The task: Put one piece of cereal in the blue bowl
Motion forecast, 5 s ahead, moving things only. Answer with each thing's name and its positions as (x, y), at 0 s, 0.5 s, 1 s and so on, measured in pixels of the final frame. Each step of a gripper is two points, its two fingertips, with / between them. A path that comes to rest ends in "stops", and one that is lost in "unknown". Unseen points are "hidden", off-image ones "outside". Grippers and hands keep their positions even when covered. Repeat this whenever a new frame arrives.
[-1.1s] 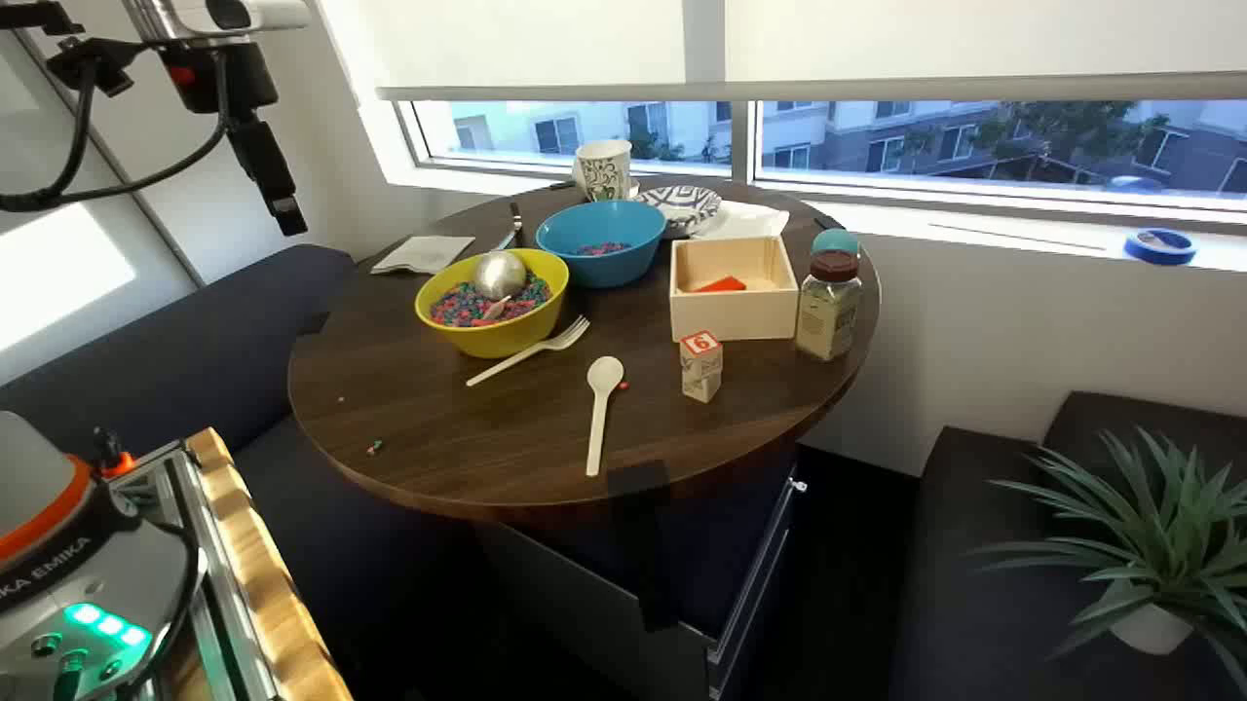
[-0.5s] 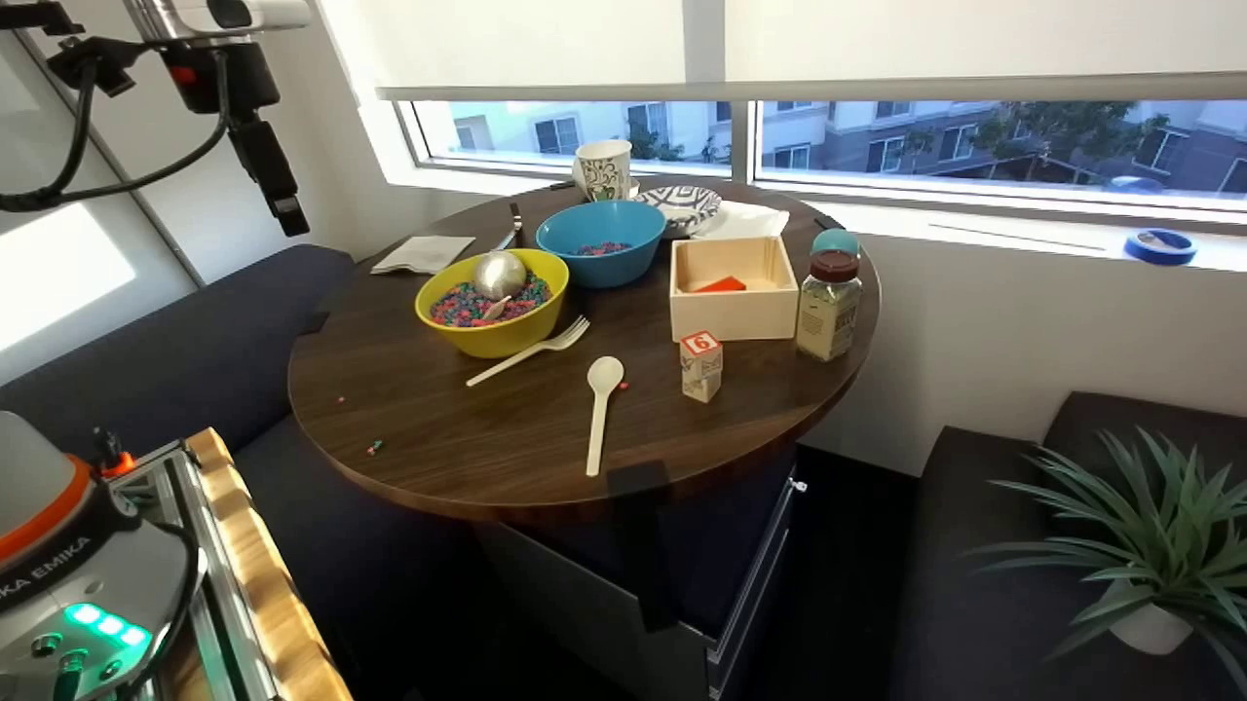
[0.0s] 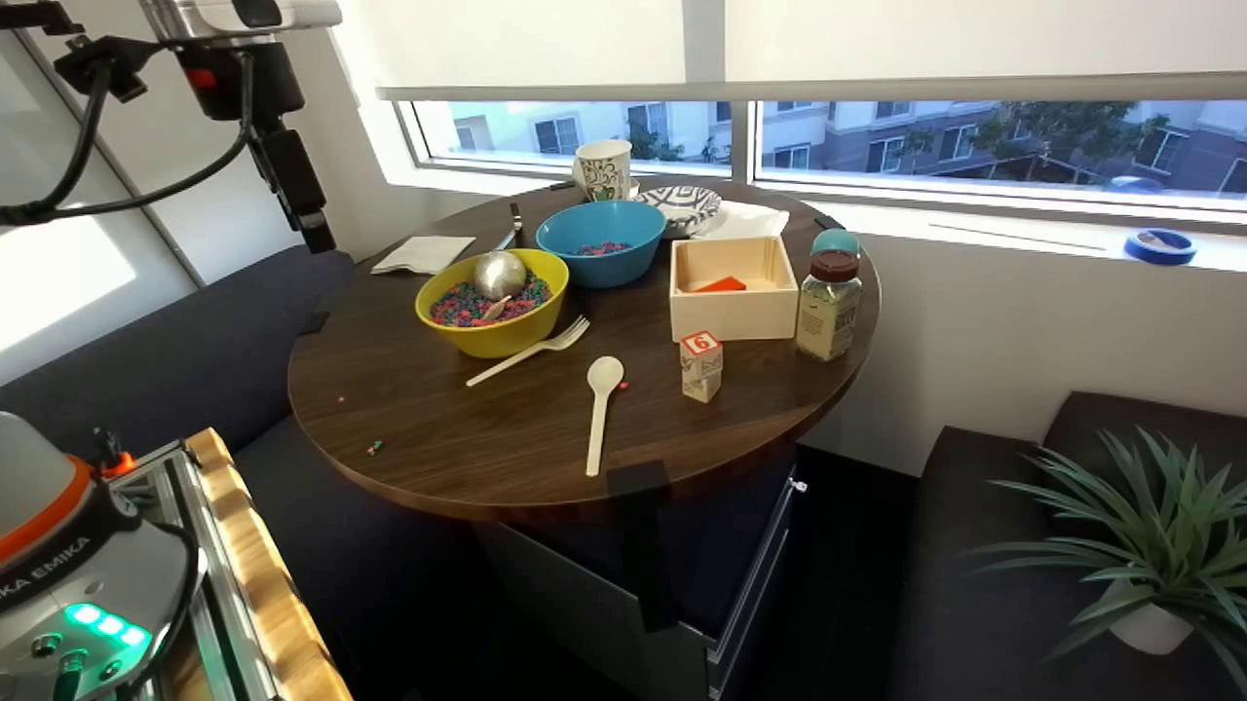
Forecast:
gripper: (325, 250)/(306, 231) (413, 249)/(398, 222) (536, 281)/(526, 240) (586, 333)/(589, 282) (600, 388)/(616, 330) (606, 400)/(624, 348) (623, 388)/(637, 344) (623, 396)/(635, 360) (626, 398)/(635, 370) (629, 380)/(631, 376) (638, 325)/(638, 324)

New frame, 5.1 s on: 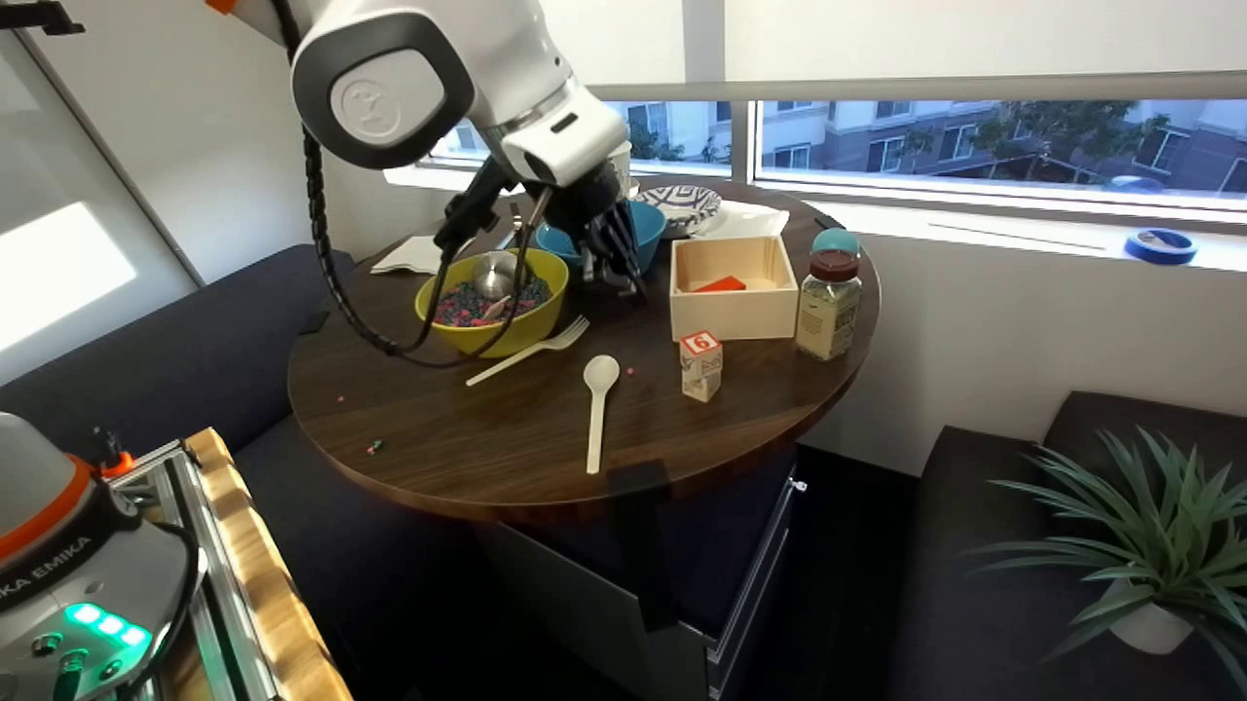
gripper: (639, 306)/(640, 305) (631, 244)/(631, 243) (610, 287)/(616, 263) (611, 341)/(621, 298) (618, 363)/(623, 346) (627, 377)/(632, 357) (628, 387)/(632, 370) (633, 379)/(634, 374) (642, 298)/(642, 293) (608, 207)/(608, 203) (587, 199)/(585, 184)

